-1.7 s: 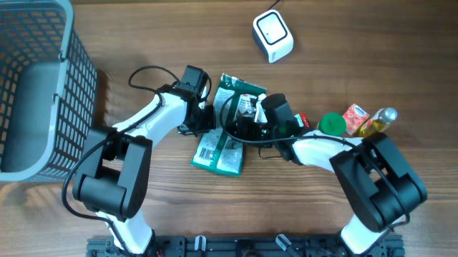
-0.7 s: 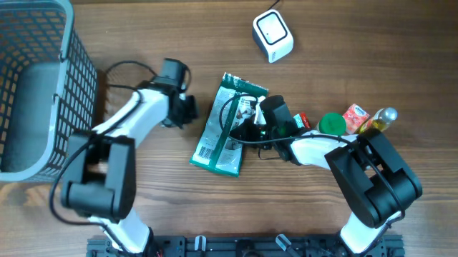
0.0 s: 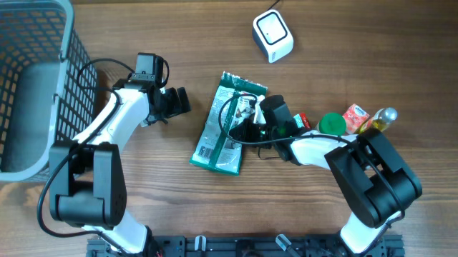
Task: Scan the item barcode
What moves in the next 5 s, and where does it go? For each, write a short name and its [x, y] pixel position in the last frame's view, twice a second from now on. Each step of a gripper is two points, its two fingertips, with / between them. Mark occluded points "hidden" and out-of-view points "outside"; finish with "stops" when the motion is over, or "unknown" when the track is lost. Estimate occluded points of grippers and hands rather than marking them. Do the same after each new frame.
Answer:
green and white plastic packet: [228, 124] [228, 124] [228, 124] [228, 124] [228, 124] [228, 124] [235, 115] [242, 115] [250, 70] [258, 29] [265, 12]
robot's right gripper: [231, 133]/[231, 133] [231, 133]/[231, 133] [231, 133]/[231, 133] [231, 133]/[231, 133] [231, 133]/[231, 133] [231, 133]/[231, 133] [238, 127]/[239, 127] [241, 128]/[241, 128] [259, 71]/[260, 70] [264, 25]/[265, 24] outside

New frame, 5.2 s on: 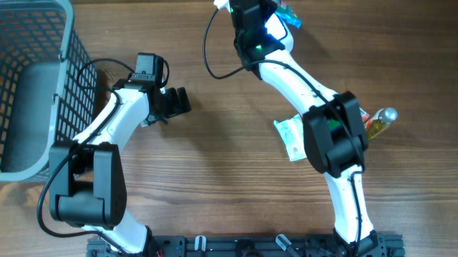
green and white plastic packet: [268, 6] [256, 13] [248, 19] [256, 17] [245, 64] [239, 107] [234, 125] stops
robot's right gripper: outside [244, 12]/[245, 11] [243, 29]/[243, 29] [248, 24]/[248, 24] [246, 80]/[246, 80] [241, 122]/[246, 121] [237, 121]/[263, 119] [237, 102]/[271, 98] [236, 100]/[271, 96] [236, 98]/[270, 94] [254, 87]/[293, 79]

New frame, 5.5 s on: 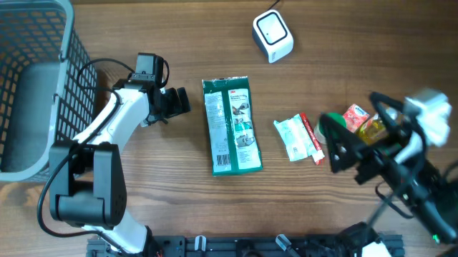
robot's left gripper: [157, 116]/[187, 106] [157, 116]/[187, 106] [157, 116]/[187, 106] [157, 116]/[187, 106] [157, 116]/[187, 106] [157, 116]/[187, 106] [157, 116]/[187, 106] [157, 116]/[187, 106] [159, 116]/[189, 106] [161, 116]/[191, 106] [143, 87]/[178, 77]
robot's right gripper: [327, 115]/[373, 95] [348, 147]/[408, 119] [340, 164]/[397, 139] [305, 144]/[345, 124] [309, 140]/[347, 130] stops

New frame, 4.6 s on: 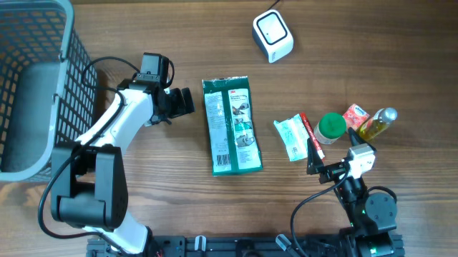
robot's left gripper: [161, 115]/[191, 106] [134, 84]/[171, 73] [126, 139]/[164, 130] [122, 136]/[158, 134] [107, 123]/[150, 136] [123, 123]/[163, 133] [137, 135]/[171, 137] [133, 136]/[167, 137] stops

